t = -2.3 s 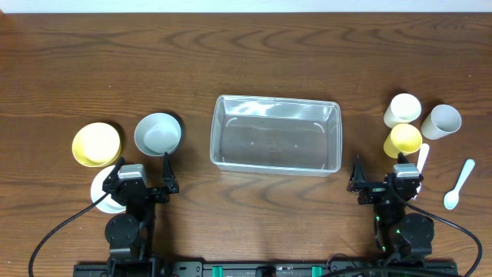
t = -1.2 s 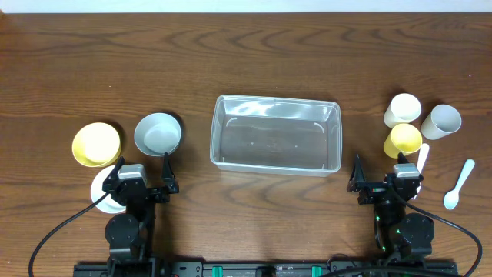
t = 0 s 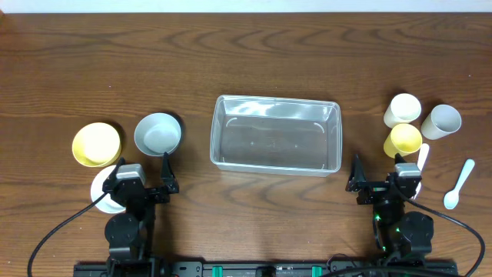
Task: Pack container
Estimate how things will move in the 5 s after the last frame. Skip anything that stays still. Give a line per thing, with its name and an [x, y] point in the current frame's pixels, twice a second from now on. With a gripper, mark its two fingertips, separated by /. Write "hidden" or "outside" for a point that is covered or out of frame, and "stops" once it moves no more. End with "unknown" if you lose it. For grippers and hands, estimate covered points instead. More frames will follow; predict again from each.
yellow cup: [403, 141] [403, 141] [403, 141] [403, 141] [403, 141] [403, 141] [402, 143] [390, 136] [339, 106] [329, 118] [322, 125]
robot's right gripper: [355, 156]/[394, 156] [377, 136]/[424, 141] [379, 117]/[420, 119] [368, 127]/[405, 131] [368, 137]/[397, 141] [382, 139]/[394, 142] [388, 141]/[388, 141] [378, 134]/[378, 134] [326, 113]/[326, 113] [310, 125]/[310, 125] [303, 129]/[312, 126]

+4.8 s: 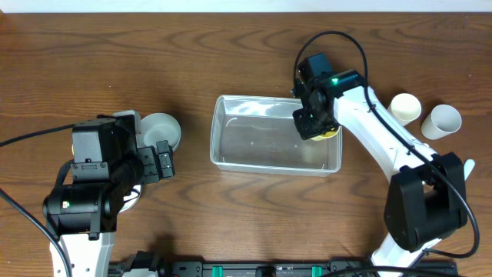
white cup: [402, 111] [402, 111] [402, 111] [402, 111] [402, 111] [401, 111] [400, 112] [399, 113] [396, 102] hidden hidden
robot's right gripper: [308, 129]/[309, 129] [301, 130]/[314, 126] [309, 90]/[330, 85] [385, 72]/[411, 77] [372, 96]/[396, 100] [373, 105]/[396, 110] [378, 111]/[387, 113] [382, 113]/[383, 113] [385, 107]/[385, 107] [319, 96]/[319, 95] [275, 121]/[275, 120]

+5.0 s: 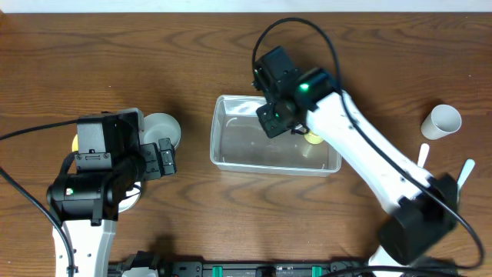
robot's right gripper: [275, 121]/[275, 120] [281, 122]/[281, 122] [282, 122]/[283, 121] [279, 129]/[288, 127] [275, 120]/[287, 116] [328, 62]/[354, 63] [437, 76]/[469, 89] [425, 106]/[452, 118] [420, 109]/[445, 120] [415, 118]/[435, 127] [421, 121]/[428, 124]

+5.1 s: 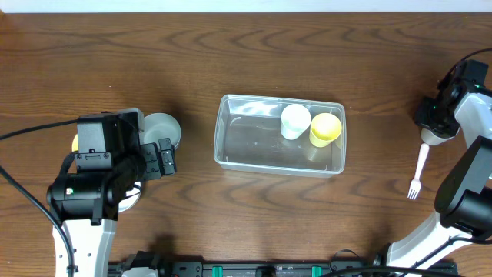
grey cup: [439, 129] [439, 127] hidden hidden hidden hidden hidden [319, 155] stops
robot's right gripper: [422, 121]/[427, 123] [425, 123]/[425, 123] [384, 98]/[384, 98] [322, 139]/[322, 139] [312, 153]/[312, 153] [311, 160]/[311, 160] [307, 161]/[315, 158] [310, 149]/[320, 145] [326, 141]/[332, 140] [314, 189]/[314, 189] [317, 180]/[317, 180]

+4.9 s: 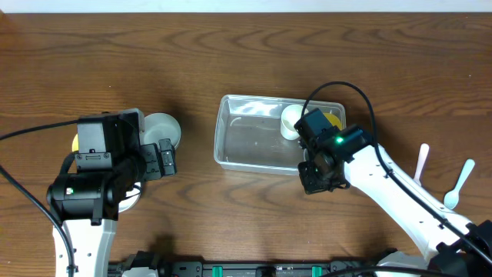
yellow cup: [325, 129] [325, 121] [324, 117] stops
grey cup: [319, 155] hidden hidden [321, 144] stops
robot's left gripper: [132, 158]/[172, 151] [132, 158]/[172, 151] [132, 158]/[172, 151] [132, 158]/[172, 151] [112, 153]/[157, 144] [127, 115]/[167, 109] [150, 124]/[186, 121] [159, 139]/[183, 138] [167, 139]/[175, 139] [171, 139]/[171, 139] [172, 138]/[172, 138]
robot's right gripper: [316, 182]/[316, 182] [317, 164]/[319, 164] [316, 166]/[318, 166] [394, 130]/[423, 142] [404, 146]/[435, 160] [401, 145]/[433, 158] stops

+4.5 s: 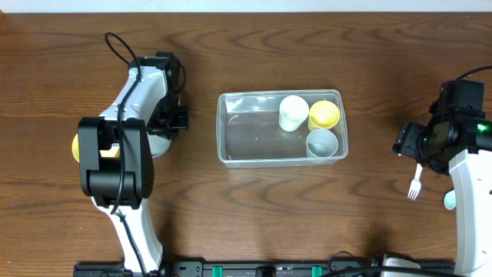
grey bowl: [151, 136] hidden hidden [248, 102] hidden [253, 128] stops
robot's left gripper: [171, 139]/[171, 139] [172, 138]/[172, 138] [212, 112]/[213, 112] [263, 126]/[263, 126] [260, 131]/[262, 132] [252, 125]/[265, 138] [171, 95]/[214, 106] [71, 129]/[108, 108] [92, 147]/[124, 129] [98, 145]/[123, 131] [100, 146]/[125, 132]

